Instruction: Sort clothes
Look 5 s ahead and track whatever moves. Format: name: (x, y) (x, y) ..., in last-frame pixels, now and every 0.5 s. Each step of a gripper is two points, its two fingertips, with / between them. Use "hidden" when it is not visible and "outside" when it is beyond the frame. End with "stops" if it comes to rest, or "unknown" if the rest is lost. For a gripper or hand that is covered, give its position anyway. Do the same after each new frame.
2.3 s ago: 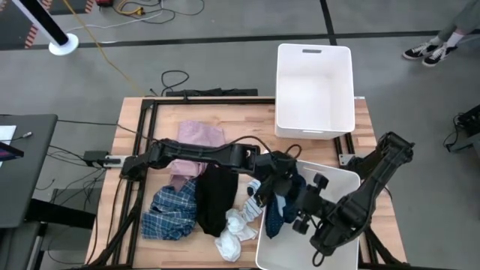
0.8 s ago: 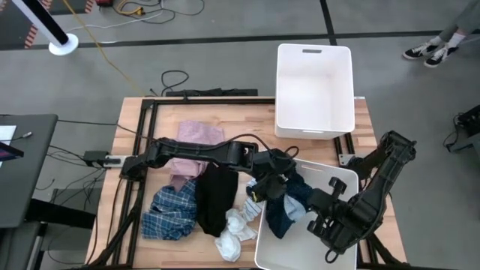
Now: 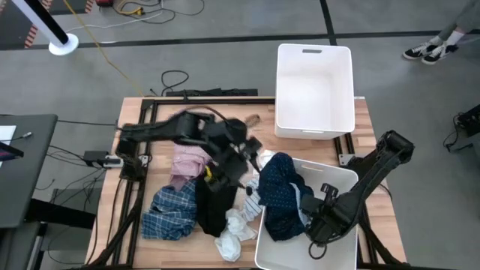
navy dotted garment with light blue lining: (285, 197) (284, 198) (284, 199) (285, 200) (287, 201) (289, 200) (288, 200) (287, 202) (287, 205) (292, 207) (294, 209)
robot's left gripper: (258, 173)/(244, 187) (249, 164)/(238, 176) (256, 171)/(246, 182) (264, 178)/(251, 188) (274, 180)/(265, 193) (273, 179)/(272, 180) (274, 172)/(274, 172) (279, 170)/(279, 170) (282, 172)/(282, 172) (287, 177)/(287, 177) (292, 180)/(292, 180)
robot's right gripper: (313, 207)/(313, 207) (312, 212)/(313, 210) (315, 216)/(316, 214) (315, 217)/(316, 215) (312, 220)/(313, 216) (311, 221)/(313, 217) (314, 216)/(316, 212) (305, 214)/(307, 208) (315, 222)/(317, 208) (311, 198)/(311, 182) (288, 184)/(292, 166)

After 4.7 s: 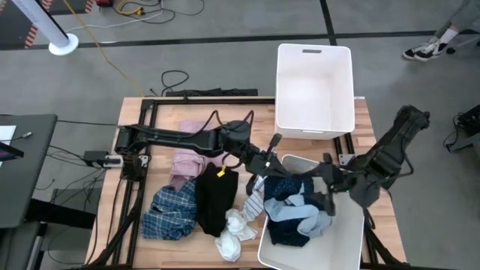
navy dotted garment with light blue lining: (294, 208) (293, 210) (295, 210) (296, 211) (298, 213) (300, 214) stops
robot's left gripper: (290, 178)/(290, 178) (291, 180)/(291, 180) (293, 175)/(291, 178) (270, 154)/(260, 171) (249, 141)/(242, 158) (245, 148)/(238, 163) (239, 150)/(232, 165) (224, 154)/(218, 169) (225, 163)/(218, 176) (222, 165)/(216, 179) (214, 176)/(207, 190)
robot's right gripper: (300, 193)/(301, 175) (281, 189)/(282, 171) (284, 182)/(284, 182) (315, 194)/(315, 194) (320, 202)/(320, 202) (309, 211)/(309, 211) (310, 211)/(310, 210) (308, 212)/(310, 205) (302, 215)/(303, 203) (299, 212)/(297, 200) (294, 207)/(288, 193)

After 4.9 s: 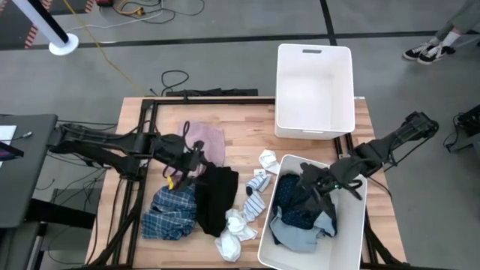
light blue striped sock: (258, 183) (258, 183) (258, 183) (258, 183) (259, 181) (259, 178) (255, 167) (244, 151) (241, 150) (239, 153) (238, 153)
robot's left gripper: (214, 170)/(208, 185) (216, 182)/(208, 196) (235, 184)/(229, 198) (258, 181)/(256, 194) (262, 175)/(262, 186) (258, 181)/(258, 181) (254, 167)/(254, 168) (238, 150)/(238, 150) (235, 150)/(235, 151) stops
robot's right gripper: (294, 209)/(289, 195) (285, 202)/(280, 186) (282, 204)/(277, 189) (285, 207)/(279, 191) (286, 208)/(280, 192) (286, 208)/(280, 192) (285, 208)/(279, 192) (276, 194)/(272, 177) (262, 166)/(261, 149) (249, 157)/(250, 140) (244, 156)/(245, 146)

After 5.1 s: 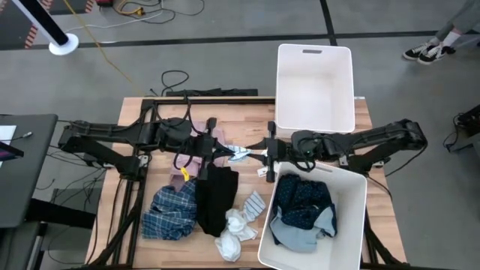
light blue striped sock: (238, 153) (248, 146) (260, 134) (277, 118) (294, 102) (304, 96) (305, 105) (307, 110) (307, 115) (307, 121) (306, 126)
robot's left gripper: (235, 154)/(235, 154) (229, 145)/(229, 151) (220, 154)/(218, 165) (220, 174)/(217, 185) (220, 200)/(213, 210) (226, 208)/(219, 216) (231, 213)/(224, 221) (234, 217)/(226, 224) (235, 219)/(229, 225) (234, 222)/(234, 222) (236, 216)/(236, 216)
robot's right gripper: (243, 154)/(244, 148) (250, 148)/(250, 148) (270, 123)/(270, 123) (290, 92)/(290, 92) (303, 87)/(303, 87) (309, 95)/(309, 95) (305, 103)/(305, 103) (305, 106)/(305, 106) (306, 112)/(307, 112) (302, 117)/(309, 113) (305, 110)/(314, 105)

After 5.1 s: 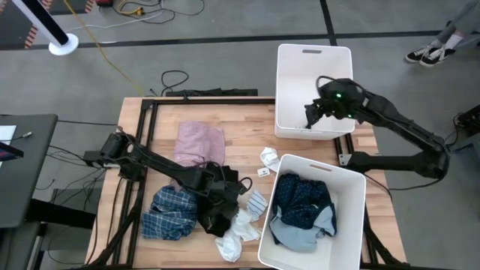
white sock: (244, 224) (245, 209) (236, 166) (232, 166) (230, 166) (232, 165) (233, 150) (255, 123) (278, 108) (288, 99) (303, 89)
light blue striped sock: (255, 205) (255, 204) (253, 194) stops
robot's left gripper: (237, 214)/(237, 214) (241, 188)/(240, 188) (230, 160)/(230, 160) (226, 154)/(226, 154) (226, 153)/(226, 153) (226, 153)/(226, 153) (224, 149)/(223, 155) (219, 144)/(217, 157) (224, 164)/(220, 176) (236, 177)/(231, 188) (246, 185)/(241, 196)
robot's right gripper: (304, 107)/(313, 102) (292, 119)/(296, 108) (267, 153)/(268, 140) (240, 161)/(241, 148) (233, 164)/(233, 151) (230, 156)/(231, 152) (233, 140)/(233, 140) (257, 108)/(257, 108) (289, 88)/(289, 88) (301, 79)/(301, 79) (319, 74)/(319, 74)

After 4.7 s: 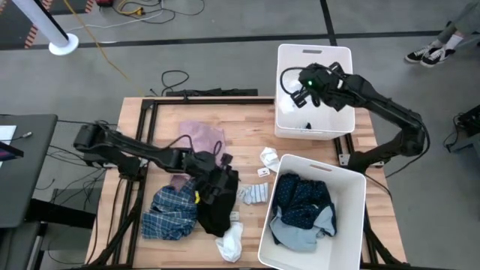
white sock: (291, 96) (311, 84) (311, 87) (304, 105) (302, 109) stops
light blue striped sock: (253, 194) (253, 194) (253, 194) (255, 194) (256, 193) (257, 193) (251, 177) (239, 152) (235, 144) (234, 147) (236, 148)
robot's left gripper: (241, 182)/(236, 193) (249, 185)/(245, 196) (254, 193)/(250, 203) (256, 196)/(251, 205) (256, 197)/(254, 201) (254, 197)/(254, 197) (252, 180)/(252, 180) (239, 151)/(239, 151) (232, 143)/(232, 144) (233, 150)/(233, 151) (230, 152)/(230, 153)
robot's right gripper: (309, 79)/(309, 79) (319, 75)/(320, 75) (317, 82)/(318, 82) (314, 86)/(320, 83) (308, 88)/(318, 83) (301, 91)/(311, 85) (292, 103)/(300, 94) (273, 140)/(277, 127) (245, 158)/(247, 143) (239, 153)/(242, 139) (241, 146)/(241, 146)

